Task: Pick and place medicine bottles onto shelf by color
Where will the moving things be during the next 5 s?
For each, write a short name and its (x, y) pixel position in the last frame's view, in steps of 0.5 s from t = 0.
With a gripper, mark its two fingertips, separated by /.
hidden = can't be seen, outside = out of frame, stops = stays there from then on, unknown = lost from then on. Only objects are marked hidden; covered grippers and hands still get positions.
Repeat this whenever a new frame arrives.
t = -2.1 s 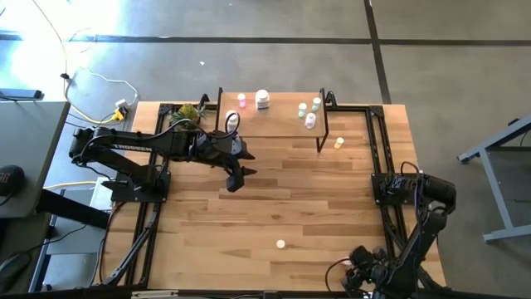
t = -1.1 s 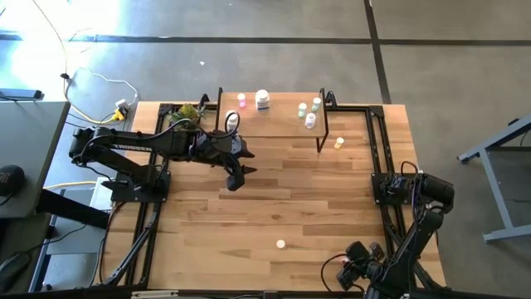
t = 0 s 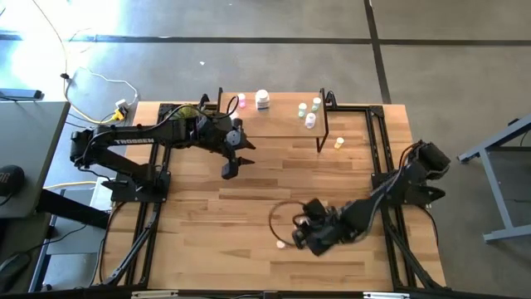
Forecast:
red bottle with white cap: (302, 221) (281, 184) (283, 158) (284, 133) (285, 115) hidden hidden hidden hidden hidden (287, 120)
robot's left gripper: (255, 150)/(254, 163) (254, 142)/(254, 154) (254, 139)/(254, 151) (262, 124)/(264, 137) (258, 120)/(261, 132) (258, 120)/(261, 132) (258, 120)/(261, 132) (258, 123)/(261, 135) (255, 133)/(258, 143) (258, 161)/(258, 174) (259, 195)/(256, 208)
robot's right gripper: (298, 227)/(301, 224) (281, 183)/(284, 180) (278, 142)/(280, 138) (282, 110)/(284, 106) (283, 117)/(285, 112) (284, 123)/(286, 119) (285, 123)/(286, 119) (284, 124)/(287, 117) (282, 118)/(286, 110) (282, 118)/(287, 110) (288, 120)/(294, 112)

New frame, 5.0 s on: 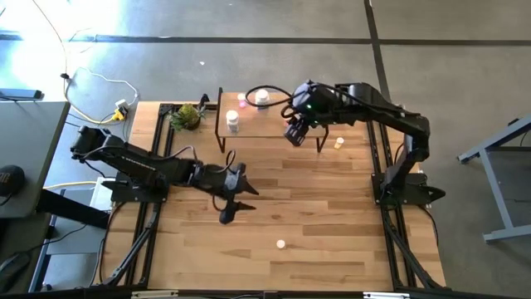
orange bottle with white cap: (280, 244) (280, 244) (280, 244) (280, 244) (280, 244) (280, 244) (281, 243) (281, 242) (284, 232) (293, 191) (280, 165)
robot's left gripper: (259, 195)/(256, 208) (262, 212)/(257, 225) (272, 230)/(267, 243) (282, 239)/(277, 252) (283, 239)/(279, 252) (285, 236)/(281, 249) (285, 238)/(282, 251) (284, 242)/(282, 250) (287, 236)/(285, 243) (296, 193)/(296, 199) (283, 128)/(286, 134)
robot's right gripper: (288, 120)/(294, 112) (290, 124)/(297, 116) (290, 124)/(297, 116) (291, 125)/(298, 116) (292, 125)/(298, 117) (292, 125)/(298, 117) (292, 125)/(298, 117) (292, 125)/(298, 117) (301, 117)/(309, 110) (323, 101)/(332, 94) (335, 91)/(345, 84)

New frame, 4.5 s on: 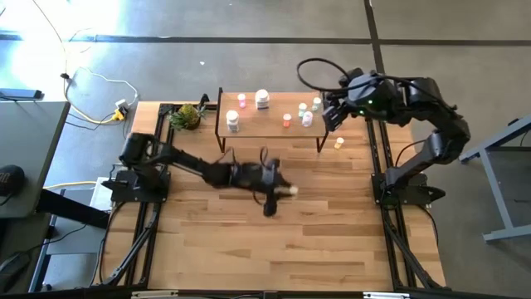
orange bottle with white cap: (293, 191) (280, 165) (268, 138) (261, 122) stops
robot's left gripper: (296, 193)/(296, 199) (283, 128)/(286, 134) (264, 118)/(269, 122) (260, 118)/(264, 122) (260, 119)/(265, 122) (259, 119)/(265, 123) (258, 117)/(266, 123) (261, 107)/(269, 114) (266, 110)/(272, 119) (253, 121)/(258, 129) (249, 130)/(254, 138)
robot's right gripper: (323, 101)/(332, 94) (335, 91)/(345, 84) (340, 85)/(350, 77) (340, 85)/(350, 77) (340, 84)/(350, 77) (339, 84)/(349, 76) (338, 85)/(348, 77) (339, 87)/(349, 79) (339, 99)/(349, 91) (351, 105)/(361, 101) (348, 120)/(357, 120)

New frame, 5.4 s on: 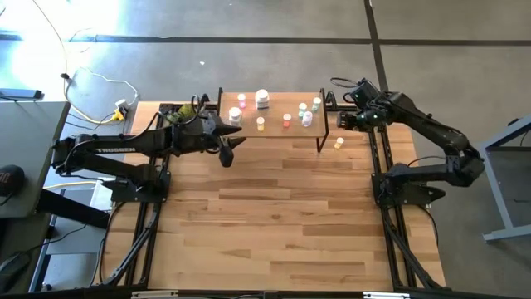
robot's right gripper: (345, 128)/(353, 129) (344, 136)/(352, 139) (340, 135)/(348, 138) (337, 137)/(345, 139) (337, 139)/(345, 141) (339, 140)/(344, 142) (344, 129)/(349, 130) (351, 93)/(358, 94) (344, 57)/(350, 57) (317, 64)/(322, 61) (292, 86)/(297, 82)

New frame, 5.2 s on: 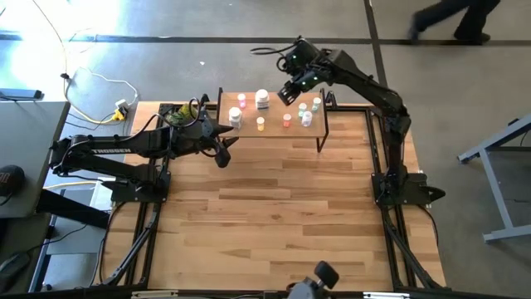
robot's left gripper: (234, 129)/(239, 138) (234, 129)/(239, 137) (234, 129)/(239, 137) (234, 129)/(239, 137) (234, 129)/(239, 138) (234, 129)/(239, 138) (234, 129)/(239, 138) (232, 128)/(237, 137) (224, 147)/(227, 157) (213, 162)/(213, 172) (214, 176)/(213, 185)
robot's right gripper: (287, 90)/(291, 86) (286, 99)/(290, 95) (286, 89)/(290, 86) (288, 103)/(291, 99) (290, 102)/(294, 99) (290, 104)/(294, 100) (288, 103)/(293, 98) (290, 99)/(296, 93) (291, 96)/(296, 89) (291, 108)/(295, 99) (347, 99)/(353, 89)

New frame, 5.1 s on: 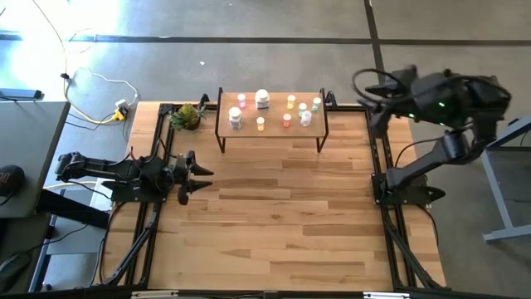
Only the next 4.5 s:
robot's right gripper: (354, 100)/(361, 90) (364, 119)/(370, 111) (344, 150)/(347, 143) (336, 169)/(337, 161) (336, 174)/(336, 166) stops

